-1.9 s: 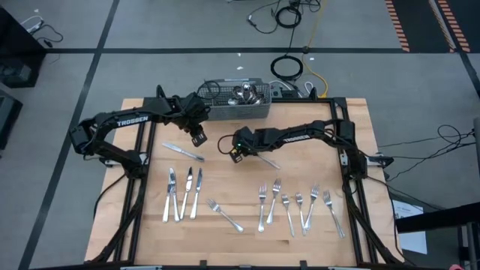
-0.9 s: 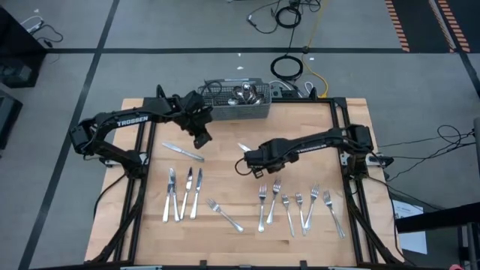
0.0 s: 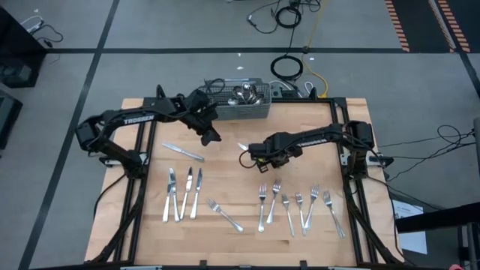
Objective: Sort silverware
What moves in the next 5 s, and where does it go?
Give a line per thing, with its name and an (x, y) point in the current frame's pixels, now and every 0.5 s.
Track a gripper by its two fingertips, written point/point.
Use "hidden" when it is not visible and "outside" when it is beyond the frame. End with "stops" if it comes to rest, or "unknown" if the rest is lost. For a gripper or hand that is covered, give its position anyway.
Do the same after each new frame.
robot's left gripper: (220, 137)/(221, 140) (223, 142)/(224, 144) (224, 138)/(226, 139) (225, 137)/(227, 139) (225, 137)/(227, 139) (226, 136)/(227, 138) (231, 140)/(233, 142) (235, 139)/(237, 140) (236, 143)/(239, 144) (234, 145)/(237, 146) (231, 148)/(234, 149)

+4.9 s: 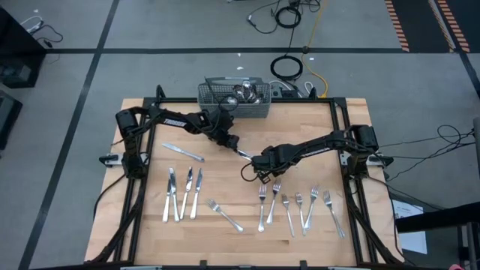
silver table knife: (255, 160) (254, 160) (252, 160) (250, 160) (249, 158) (248, 158) stops
robot's left gripper: (232, 147)/(236, 148) (229, 150)/(232, 151) (229, 151)/(232, 152) (224, 149)/(227, 150) (222, 149)/(225, 150) (223, 150)/(226, 151) (223, 149)/(226, 149) (221, 145)/(224, 145) (220, 147)/(223, 148) stops
robot's right gripper: (276, 170)/(276, 170) (276, 169)/(276, 169) (272, 167)/(272, 167) (273, 167)/(273, 167) (271, 166)/(271, 166) (269, 164)/(269, 164) stops

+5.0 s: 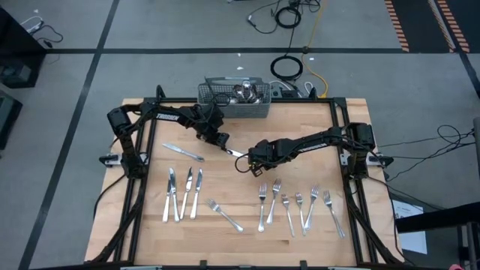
silver table knife: (245, 157) (245, 157) (245, 157) (245, 157) (245, 157) (245, 157) (246, 157) (246, 157) (248, 158) (241, 144) (230, 120)
robot's left gripper: (217, 148)/(221, 149) (218, 150)/(221, 152) (218, 151)/(221, 152) (219, 152)/(220, 153) (220, 151)/(220, 151) (220, 151)/(220, 151) (221, 152)/(221, 152) (222, 152)/(222, 152) (223, 153)/(223, 153) (225, 147)/(226, 147) (215, 123)/(216, 122)
robot's right gripper: (267, 163)/(267, 163) (267, 163)/(267, 163) (267, 163)/(267, 163) (266, 163)/(266, 163) (265, 162)/(265, 162) (249, 147)/(250, 146) (249, 154)/(255, 147) (249, 159)/(254, 151) (250, 158)/(252, 156) (250, 157)/(251, 157) (247, 156)/(247, 155)

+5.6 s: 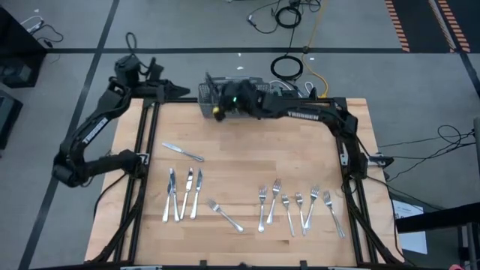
silver table knife: (216, 91) (210, 75) (208, 78) (211, 85) (211, 91) stops
silver table knife: (183, 152) (183, 152) (183, 152) (183, 152) (183, 152) (183, 152) (183, 152) (183, 152) (183, 152) (192, 154) (209, 158)
robot's left gripper: (189, 91)/(189, 92) (184, 85)/(184, 86) (183, 85)/(184, 86) (183, 85)/(184, 86) (180, 104)/(182, 105) (168, 142)/(169, 143) (169, 142)/(169, 142) (167, 147)/(167, 147) (166, 144)/(166, 144) (176, 145)/(176, 145) (195, 151)/(195, 151)
robot's right gripper: (220, 95)/(220, 94) (211, 74)/(212, 73) (210, 81)/(210, 80) (211, 86)/(215, 84) (206, 70)/(211, 65) (241, 73)/(245, 68) (251, 88)/(255, 84) (250, 93)/(253, 88) (249, 95)/(252, 90) (249, 101)/(252, 96) (252, 137)/(254, 133)

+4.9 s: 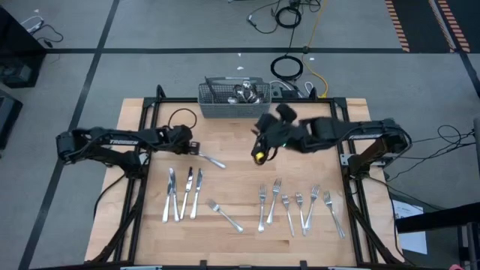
silver table knife: (205, 156) (226, 164) (231, 166) (235, 167) stops
robot's left gripper: (190, 149)/(190, 149) (208, 157)/(208, 157) (223, 154)/(223, 154) (227, 149)/(227, 149) (216, 146)/(216, 146) (216, 145)/(217, 145) (216, 145)/(217, 145) (216, 145)/(217, 145) (216, 145)/(217, 145) (218, 147)/(220, 148) (219, 151)/(223, 152)
robot's right gripper: (252, 130)/(254, 126) (252, 155)/(255, 152) (253, 166)/(253, 166) (252, 179)/(252, 179) stops

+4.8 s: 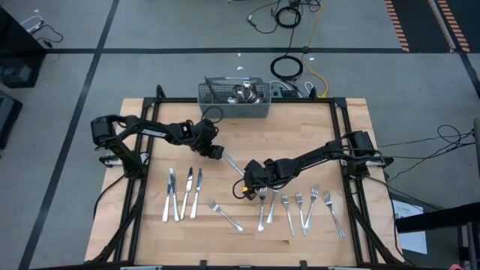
robot's left gripper: (218, 156)/(222, 157) (217, 146)/(221, 147) (220, 151)/(224, 151) (221, 152)/(224, 152) (223, 153)/(223, 153) (226, 150)/(226, 150) (227, 147)/(227, 147) (225, 141)/(226, 141) stops
robot's right gripper: (252, 181)/(252, 181) (252, 181)/(252, 181) (252, 181)/(252, 181) (252, 182)/(252, 182) (251, 181)/(251, 181) (245, 169)/(249, 164) (244, 170)/(249, 163) (250, 174)/(253, 171) (250, 181)/(250, 181) (254, 185)/(254, 185) (254, 186)/(254, 186)

